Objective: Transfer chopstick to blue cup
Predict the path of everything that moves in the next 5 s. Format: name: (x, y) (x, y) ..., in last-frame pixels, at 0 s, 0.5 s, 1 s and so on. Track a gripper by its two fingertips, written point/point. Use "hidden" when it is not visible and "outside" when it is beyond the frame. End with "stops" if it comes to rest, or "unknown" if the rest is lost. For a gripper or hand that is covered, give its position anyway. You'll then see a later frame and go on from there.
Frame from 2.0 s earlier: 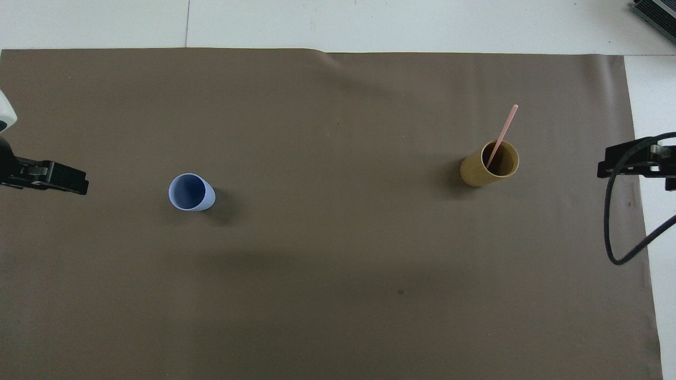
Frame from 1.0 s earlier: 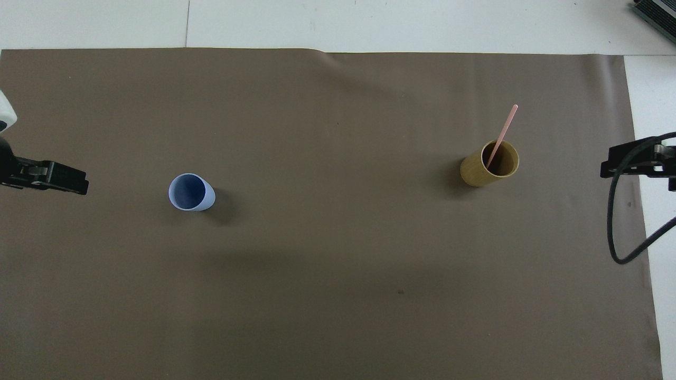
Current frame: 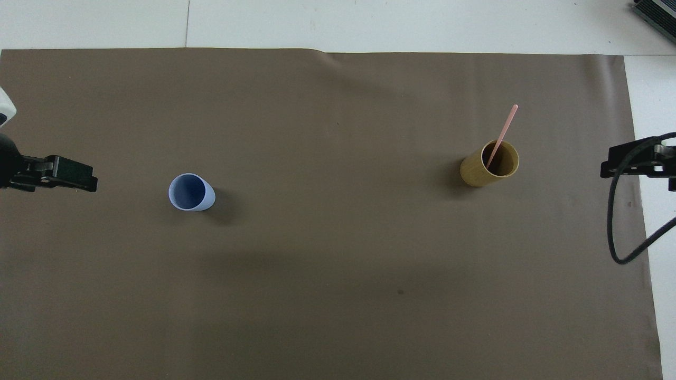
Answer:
robot's left gripper: (88, 183)/(31, 185) (84, 186)/(27, 186) (82, 188)/(25, 187) (79, 191)/(21, 190) (75, 194)/(16, 193) (75, 194)/(16, 194) (75, 194)/(16, 193) (98, 188)/(45, 188) (138, 185)/(93, 190) (183, 179)/(144, 187) (182, 184)/(148, 191)

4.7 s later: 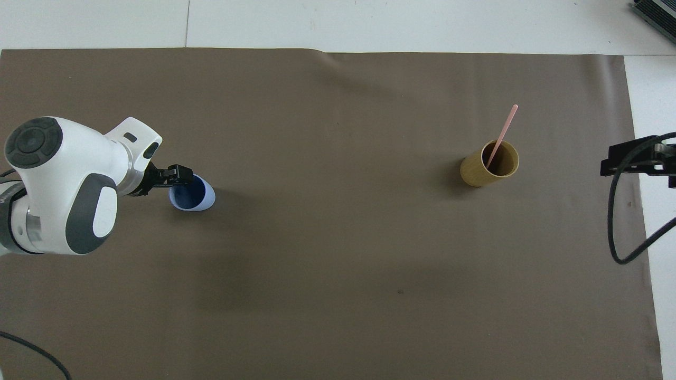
blue cup: (192, 192) (190, 188) (190, 173) (224, 162) (286, 173) (327, 176) (332, 174) stops
robot's left gripper: (184, 181)/(145, 189) (176, 186)/(156, 190) (162, 174)/(160, 175) (234, 172)/(232, 173) (298, 173)/(296, 174) (306, 176)/(304, 177) (316, 177)/(314, 178) (322, 167)/(295, 175) (262, 139)/(217, 150) (160, 148)/(109, 152) (80, 173)/(23, 171)
robot's right gripper: (670, 180)/(606, 169) (670, 180)/(606, 169) (670, 180)/(606, 169) (670, 180)/(606, 169) (670, 180)/(606, 169) (670, 184)/(605, 172) (675, 170)/(611, 158) (644, 140)/(586, 129) (581, 113)/(532, 107) (541, 107)/(499, 107) (511, 117)/(500, 117)

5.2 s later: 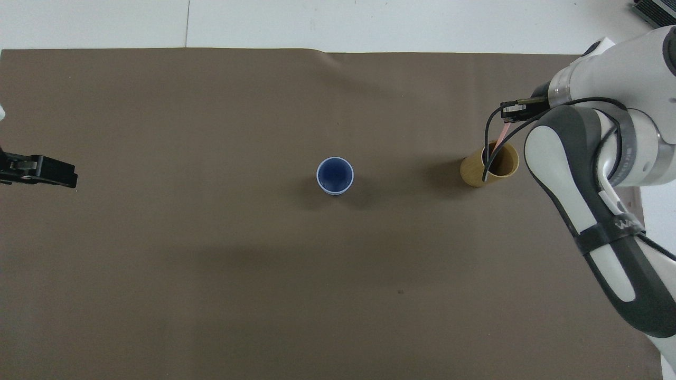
pink chopstick: (500, 140) (525, 131) (482, 114) (375, 111) (336, 149) (336, 158) (334, 166) (323, 160) stops
robot's left gripper: (70, 180)/(11, 178) (47, 185)/outside (72, 203)/(10, 199) (52, 203)/outside stops
robot's right gripper: (512, 115)/(508, 115) (544, 100)/(540, 100) (506, 89)/(501, 89) (380, 90)/(376, 92) (333, 131)/(329, 133) (341, 142)/(333, 147) (363, 137)/(322, 159) (415, 142)/(364, 147) (512, 154)/(462, 138) (602, 172)/(548, 154) (641, 189)/(583, 169)

